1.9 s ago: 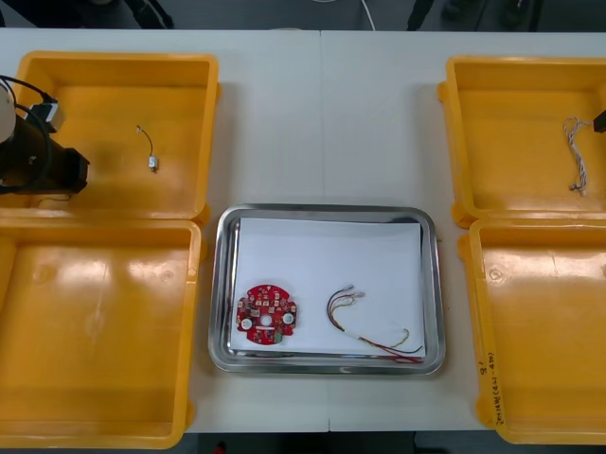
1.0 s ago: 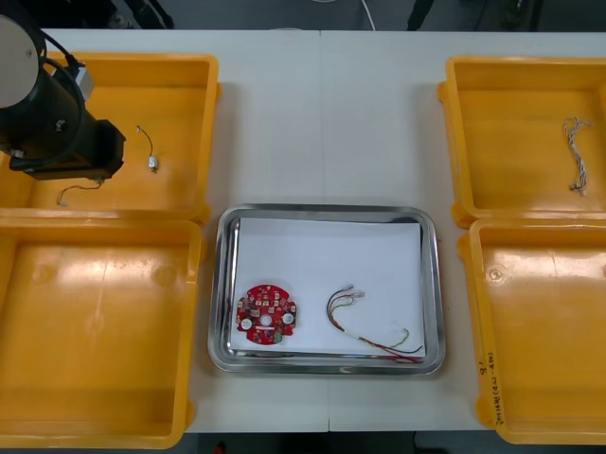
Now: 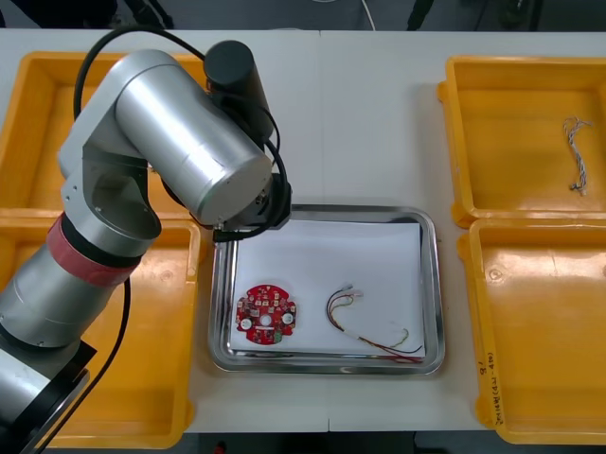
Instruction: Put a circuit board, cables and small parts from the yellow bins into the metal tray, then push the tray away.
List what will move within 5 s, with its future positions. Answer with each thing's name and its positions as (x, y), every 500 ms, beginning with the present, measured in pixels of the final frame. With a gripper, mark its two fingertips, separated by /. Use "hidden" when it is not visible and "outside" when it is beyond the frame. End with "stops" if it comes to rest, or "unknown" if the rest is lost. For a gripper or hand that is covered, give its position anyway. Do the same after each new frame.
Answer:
left gripper: (259, 217)/(270, 214) (264, 228)/(274, 226) (268, 240)/(278, 239) (271, 250)/(280, 249) (269, 254)/(282, 252) (260, 250)/(284, 247) (237, 225)/(271, 221) (196, 190)/(234, 185) (156, 154)/(198, 149) (142, 145)/(181, 140) (130, 139)/(166, 133)
right gripper: outside outside (575, 136)/(596, 126) (571, 138)/(593, 130) (565, 139)/(589, 134) (562, 135)/(587, 131) (563, 139)/(588, 136) (561, 145)/(587, 143) (560, 151)/(586, 150) (568, 149)/(584, 149) (575, 145)/(583, 145)

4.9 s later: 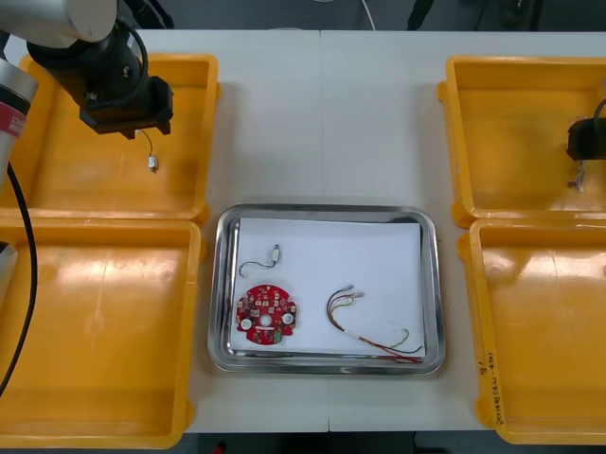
small silver motor with wire: (150, 153) (150, 153) (150, 153) (150, 153) (149, 152) (144, 148) (140, 144) (130, 138) (140, 134) (153, 131) (155, 131)
grey twisted cable bundle: (580, 152) (580, 148) (585, 145) (604, 149) hidden hidden (529, 140) (493, 157) (451, 183) (399, 205) (377, 233)
left gripper: (130, 138)/(167, 132) (129, 141)/(164, 136) (128, 146)/(162, 141) (133, 160)/(162, 156) (143, 165)/(160, 161) (141, 160)/(154, 157) (138, 155)/(148, 152) (128, 150)/(138, 147) (138, 147)/(148, 144) (151, 144)/(162, 141) (153, 144)/(164, 141)
right gripper: (575, 148)/(582, 148) (578, 137)/(585, 137) (581, 129)/(587, 129) outside outside outside (529, 130)/(534, 127) (491, 151)/(495, 148) (452, 182)/(455, 177) (403, 208)/(405, 203) (381, 238)/(382, 234)

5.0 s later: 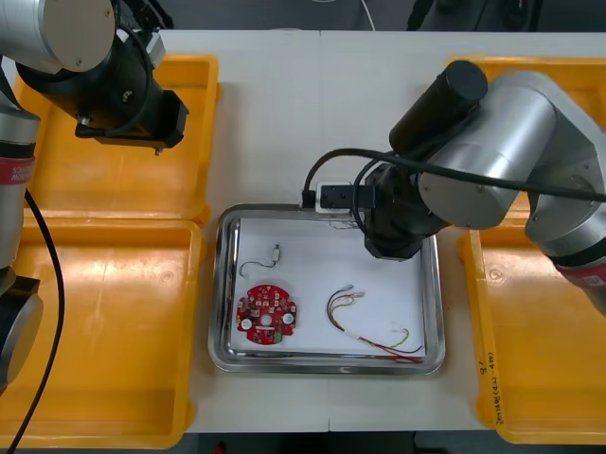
small silver motor with wire: (155, 131) (155, 131) (156, 131) (156, 131) (157, 132) (158, 132) (160, 132) (161, 132) (162, 133) (177, 135) (218, 151)
grey twisted cable bundle: (377, 233) (371, 252) stops
left gripper: (153, 144)/(164, 141) (153, 144)/(164, 141) (154, 144)/(164, 141) (154, 145)/(165, 142) (155, 145)/(165, 142) (156, 146)/(167, 143) (158, 146)/(168, 143) (159, 146)/(169, 143) (160, 146)/(170, 144) (175, 149)/(186, 146) (216, 165)/(226, 163)
right gripper: (381, 238)/(382, 234) (375, 257)/(376, 253) (375, 260)/(376, 255) (376, 264)/(377, 255) (381, 271)/(381, 246) (402, 246)/(391, 220) (452, 182)/(452, 151) (548, 147)/(565, 106) outside outside outside

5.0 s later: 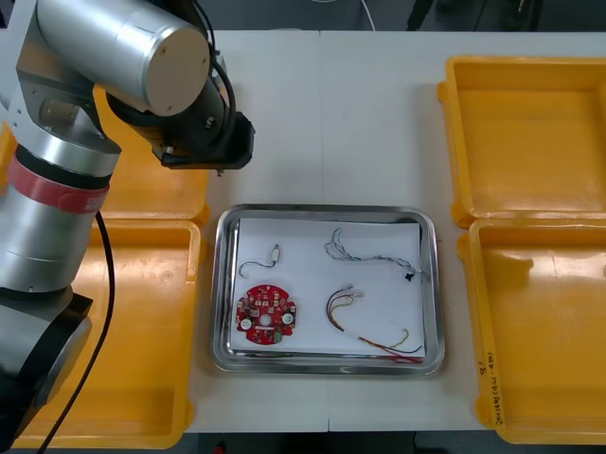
small silver motor with wire: (218, 151) hidden hidden hidden hidden hidden hidden hidden (262, 249) stops
left gripper: (216, 165)/(226, 163) (240, 205)/(250, 204) (264, 245)/(274, 245) (262, 250)/(273, 250) (259, 255)/(272, 254) (257, 260)/(272, 259) (226, 236)/(251, 234) (195, 211)/(230, 209) (162, 198)/(195, 190) (126, 202)/(139, 180) (89, 206)/(83, 170)

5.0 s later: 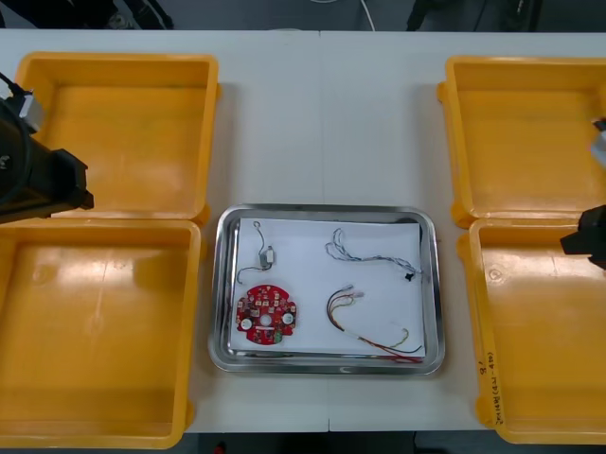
left gripper: (89, 206)/(83, 170) (75, 219)/(68, 187) (65, 230)/(56, 200) stops
right gripper: (591, 261)/(563, 245) (513, 283)/(488, 261) (437, 309)/(416, 282) (377, 345)/(370, 320) (361, 349)/(356, 324) (345, 354)/(343, 328) (337, 361)/(336, 337) (331, 368)/(331, 345) (327, 369)/(327, 349) (326, 367)/(326, 356) (326, 363)/(326, 356)

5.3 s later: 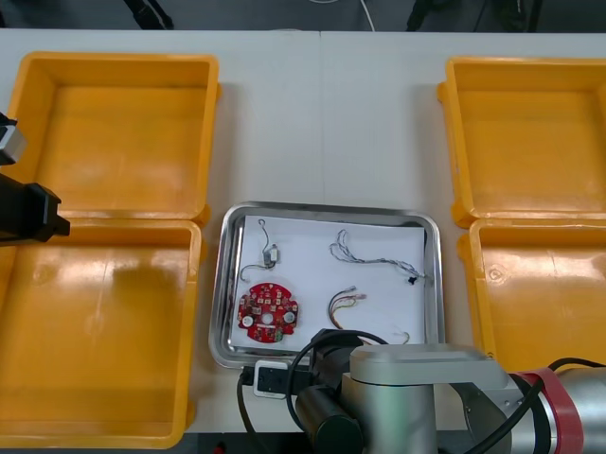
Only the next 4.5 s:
small silver motor with wire: (263, 261) (262, 259) (262, 253) (263, 237) (265, 218) (268, 198) (272, 179) (275, 160) (278, 145) (282, 133)
small silver motor with wire: (265, 247) (265, 244) (264, 238) (264, 223) (266, 203) (269, 183) (273, 163) (277, 145) (280, 131) (284, 119)
grey twisted cable bundle: (375, 259) (374, 258) (373, 249) (372, 231) (372, 210) (373, 190) (375, 172) (377, 155) (379, 141) (382, 131)
metal tray with white liner: (329, 289) (327, 288) (327, 279) (327, 261) (329, 239) (330, 217) (332, 196) (334, 176) (336, 161) (338, 151)
red circuit board: (268, 312) (266, 310) (267, 303) (269, 286) (271, 265) (274, 243) (277, 222) (280, 201) (282, 185) (285, 174)
multicoloured wire harness: (364, 330) (362, 329) (362, 319) (363, 298) (364, 276) (365, 253) (367, 233) (369, 213) (369, 197) (370, 188)
right gripper: (326, 362)/(326, 356) (323, 361)/(323, 354) (324, 351)/(324, 345) (326, 332)/(326, 325) (327, 307)/(327, 300) (329, 283)/(329, 276) (331, 260)/(331, 254) (333, 239)/(333, 232) (333, 221)/(333, 215) (334, 210)/(334, 203)

